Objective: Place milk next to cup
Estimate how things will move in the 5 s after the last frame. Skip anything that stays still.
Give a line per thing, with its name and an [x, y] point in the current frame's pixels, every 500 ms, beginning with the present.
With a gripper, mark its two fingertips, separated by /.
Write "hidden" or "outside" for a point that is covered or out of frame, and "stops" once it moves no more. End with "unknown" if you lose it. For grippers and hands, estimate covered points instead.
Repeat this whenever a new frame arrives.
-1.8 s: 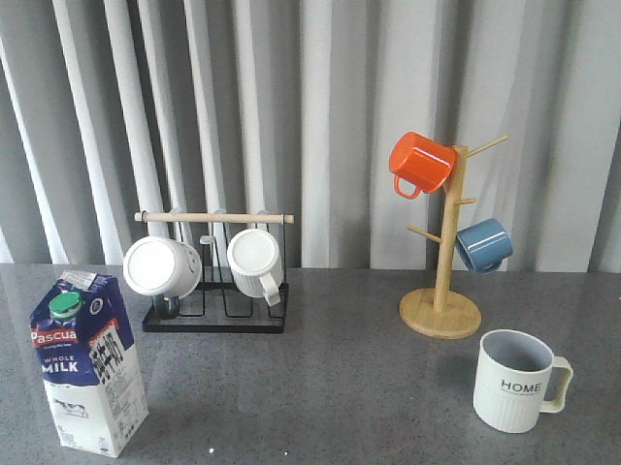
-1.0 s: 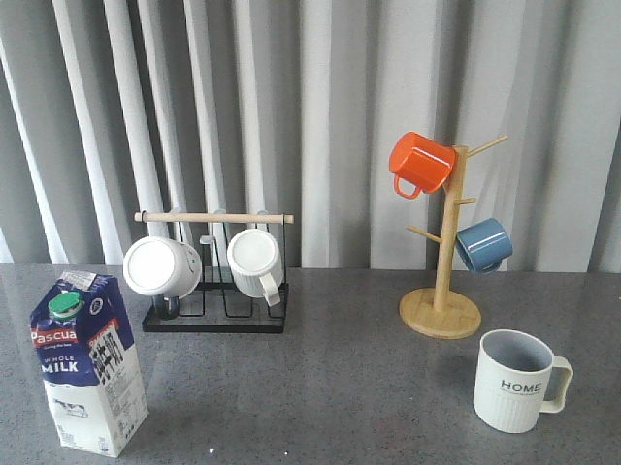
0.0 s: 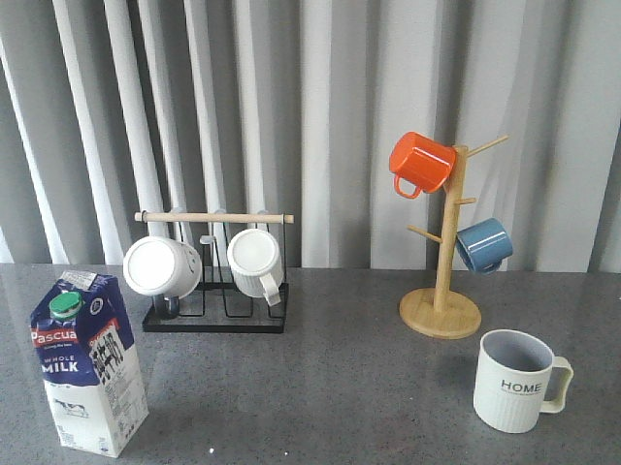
robot's right gripper: outside outside outside outside [619, 392]/outside [614, 412]/outside [593, 425]/outside [575, 412]/outside [569, 421]/outside [574, 409]/outside [563, 393]/[615, 388]

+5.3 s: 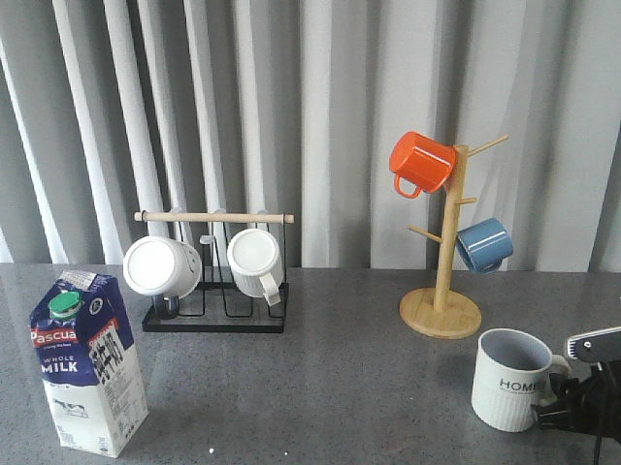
white HOME mug: [516, 380] [516, 378] [436, 397] [373, 416] [377, 431] [371, 429] stops
robot's right gripper: [556, 387]/[592, 381] [560, 360]/[563, 359] [463, 343]/[466, 342] [411, 383]/[413, 382] [408, 396]/[415, 393] [407, 400]/[432, 387] [489, 331]/[522, 321] outside outside outside outside

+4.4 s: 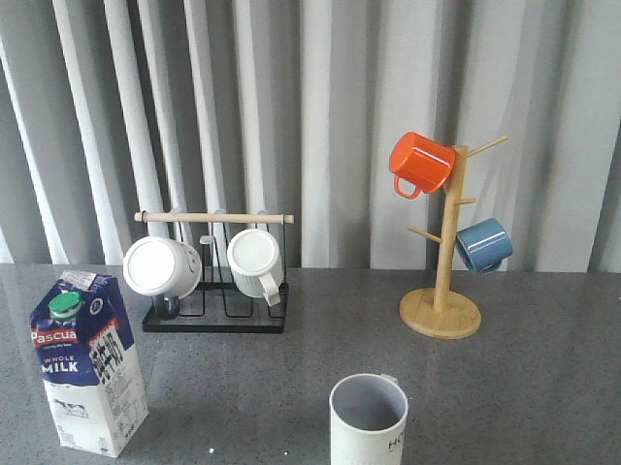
blue and white milk carton: [90, 363] [90, 363] [90, 363] [90, 363] [90, 363] [90, 363] [90, 363] [90, 364] [104, 352] [178, 291] [241, 325]
robot's left gripper: outside outside outside outside/[3, 299] [25, 253]/[76, 259] [40, 279]/[89, 284] [50, 298]/[97, 302] [59, 328]/[101, 332] [73, 323]/[100, 325] [150, 231]/[174, 236] [233, 296]/[255, 305]

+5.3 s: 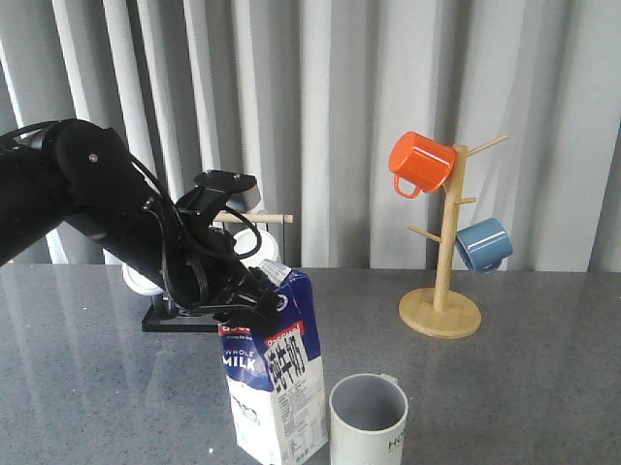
blue and white milk carton: [274, 365] [270, 368] [270, 377] [269, 386] [268, 392] stops
robot's left gripper: [259, 322]/[280, 332] [255, 324]/[277, 334] [259, 340]/[280, 350] [253, 345]/[284, 358] [248, 336]/[287, 352] [232, 287]/[274, 303] [132, 204]/[160, 214] outside outside outside outside

